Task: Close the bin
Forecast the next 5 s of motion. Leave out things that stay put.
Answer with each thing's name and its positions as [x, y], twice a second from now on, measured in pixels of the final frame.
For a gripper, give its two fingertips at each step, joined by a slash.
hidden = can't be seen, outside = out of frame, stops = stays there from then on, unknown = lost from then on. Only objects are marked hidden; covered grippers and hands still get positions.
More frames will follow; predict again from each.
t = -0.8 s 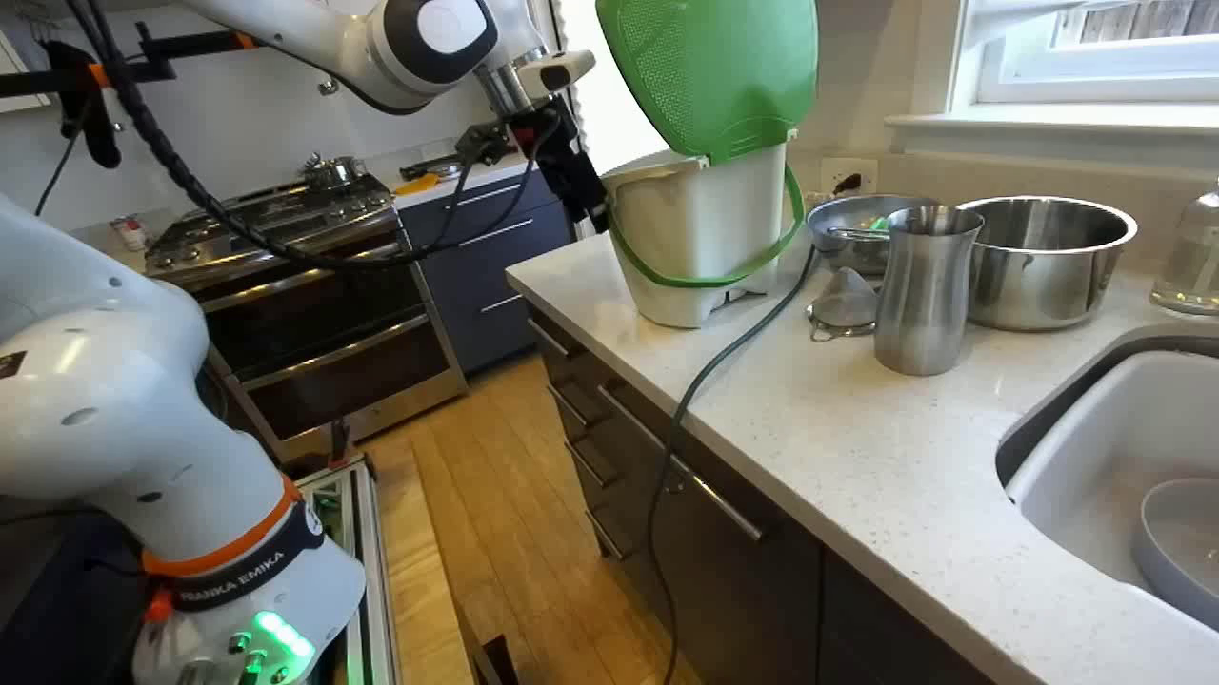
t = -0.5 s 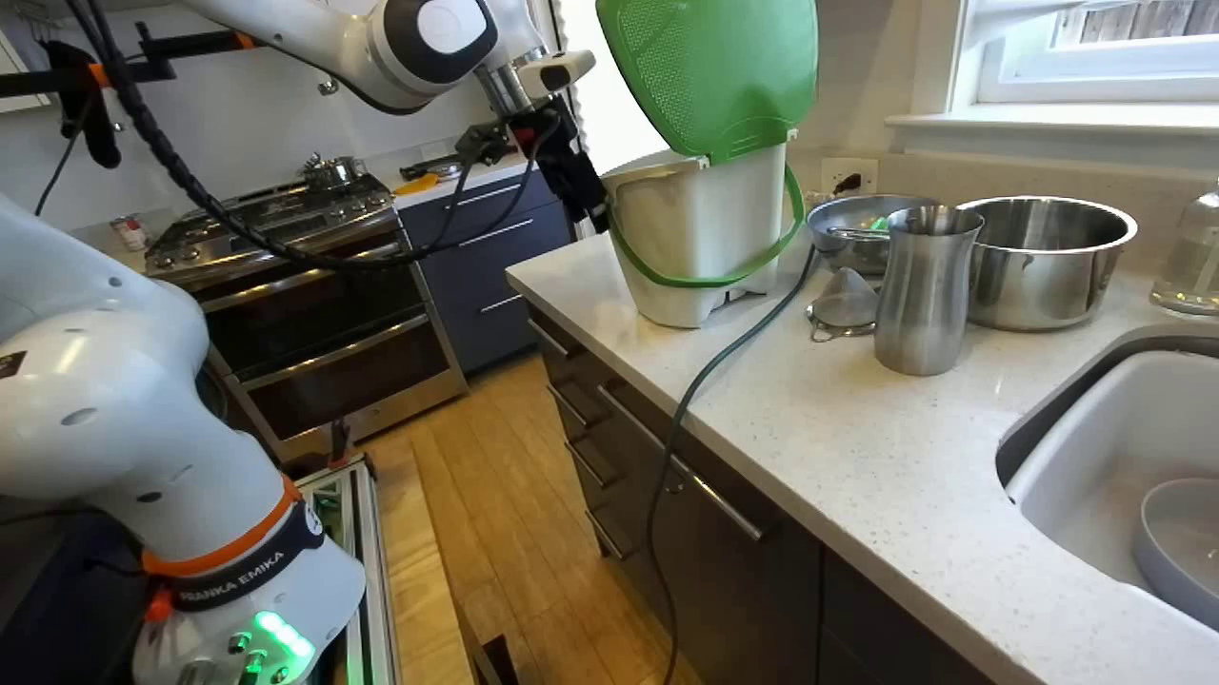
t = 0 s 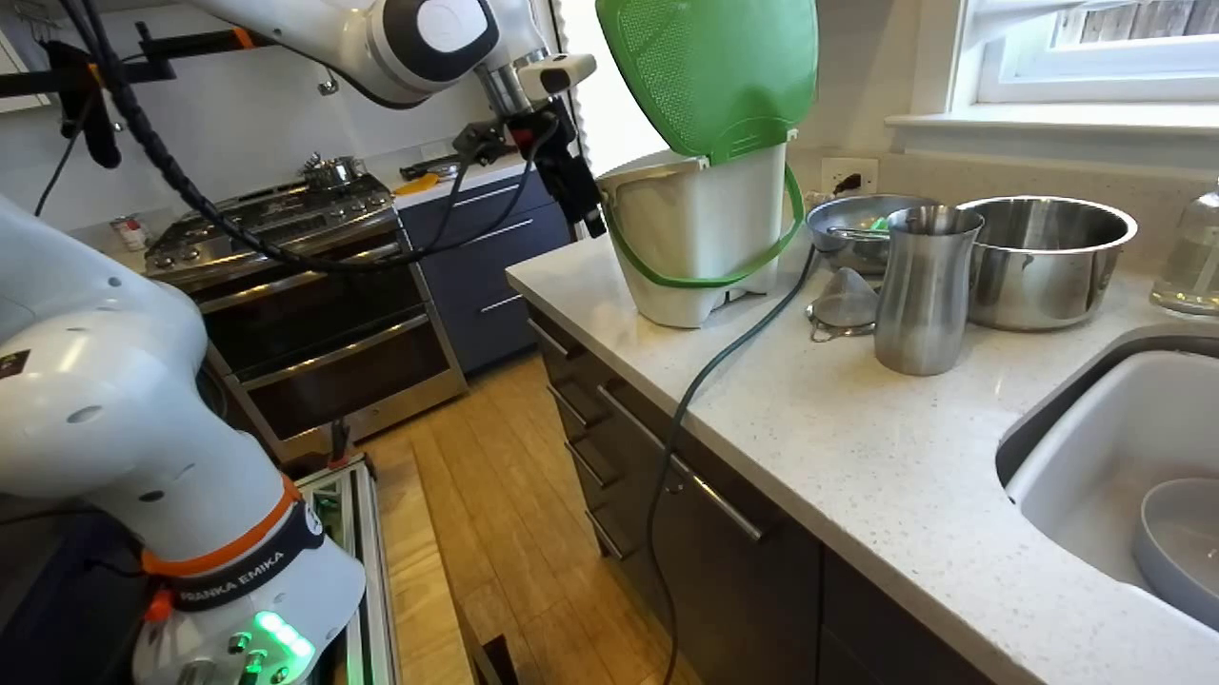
green bin lid: [712, 65] [712, 65] [712, 65] [712, 65] [712, 65] [712, 65] [712, 65] [712, 65] [712, 65] [695, 148] [693, 154]
gripper: [600, 234]/[578, 224] [578, 224]/[561, 215] [574, 140]/[557, 144] [569, 28]/[553, 46] [568, 19]/[551, 38] outside outside outside outside outside outside/[574, 7]

